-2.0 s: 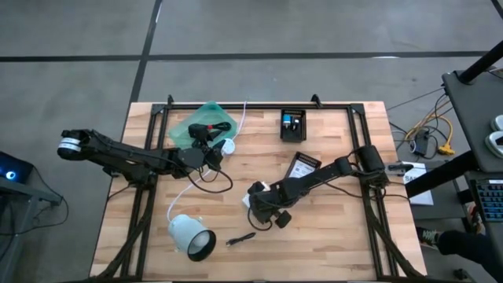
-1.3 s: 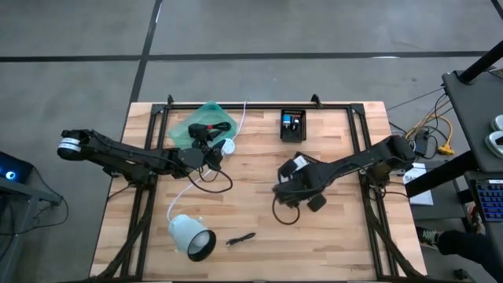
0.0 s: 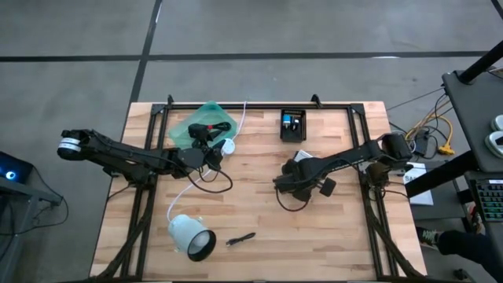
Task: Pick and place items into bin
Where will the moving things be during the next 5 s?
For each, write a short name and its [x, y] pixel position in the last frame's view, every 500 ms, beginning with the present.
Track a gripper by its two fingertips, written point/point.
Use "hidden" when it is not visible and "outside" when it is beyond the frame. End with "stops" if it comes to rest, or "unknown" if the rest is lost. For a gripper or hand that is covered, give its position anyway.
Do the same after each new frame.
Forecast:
robot's left gripper: [222, 131]/[224, 139] [222, 131]/[224, 139] [222, 131]/[224, 139] [222, 131]/[224, 139] [222, 131]/[224, 139] [222, 131]/[224, 139] [222, 131]/[225, 139] [236, 152]/[236, 161] [248, 187]/[243, 198] [251, 198]/[246, 212] [247, 213]/[244, 227]
robot's right gripper: [308, 178]/[308, 178] [308, 180]/[308, 180] [308, 180]/[305, 177] [318, 162]/[317, 159] [326, 164]/[326, 164] [317, 160]/[317, 160] [308, 155]/[308, 155] [285, 164]/[285, 164] stops

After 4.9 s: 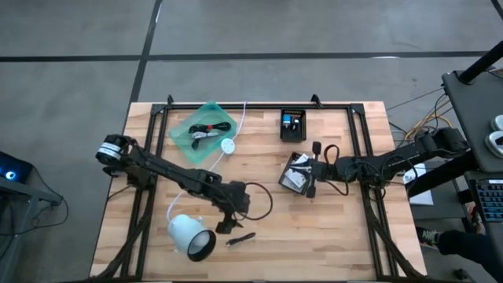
bundled black cable: [240, 239] [240, 239] [240, 239] hidden hidden hidden hidden hidden [206, 138] stops
robot's left gripper: [247, 212]/[243, 226] [247, 215]/[247, 228] [247, 228]/[248, 242] [237, 233]/[240, 247] [235, 234]/[237, 246] [237, 232]/[237, 234] [245, 215]/[245, 216] [221, 148]/[222, 148] [204, 128]/[205, 128] [220, 117]/[224, 124] [231, 143]/[231, 147]

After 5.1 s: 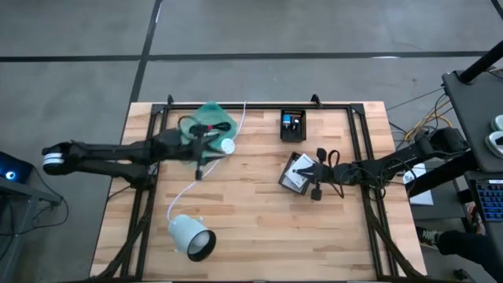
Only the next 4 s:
robot's left gripper: [226, 151]/[226, 153] [202, 167]/[202, 167] stops
robot's right gripper: [296, 172]/[296, 172] [295, 171]/[295, 171] [302, 170]/[302, 170] [311, 164]/[311, 164] [315, 169]/[315, 169] [316, 163]/[316, 163] stops

